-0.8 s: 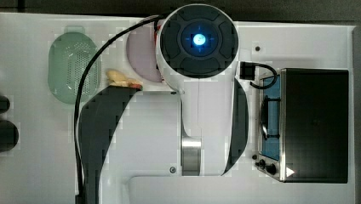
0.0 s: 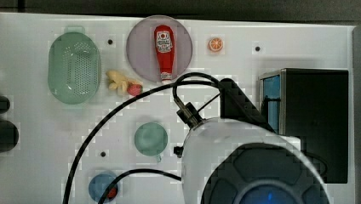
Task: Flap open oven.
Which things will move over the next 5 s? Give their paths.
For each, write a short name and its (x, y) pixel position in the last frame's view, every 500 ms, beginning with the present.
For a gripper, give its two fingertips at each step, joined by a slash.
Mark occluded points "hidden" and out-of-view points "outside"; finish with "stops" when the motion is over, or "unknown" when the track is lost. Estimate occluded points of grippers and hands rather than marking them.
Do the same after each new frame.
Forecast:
blue oven door with black handle: (271, 117) (271, 117) (271, 117) (271, 117) (271, 117) (271, 117) (270, 117) (269, 117) (258, 117) (243, 116) (239, 116)
gripper: (217, 150)/(195, 122) (214, 137)/(205, 126) (256, 125)/(245, 118) (277, 121)/(267, 119) (284, 123)/(274, 121) (282, 123)/(273, 122) (281, 121)/(272, 121) (271, 119)/(262, 119) (251, 115)/(242, 116) (222, 118)/(215, 119) (219, 118)/(213, 118)

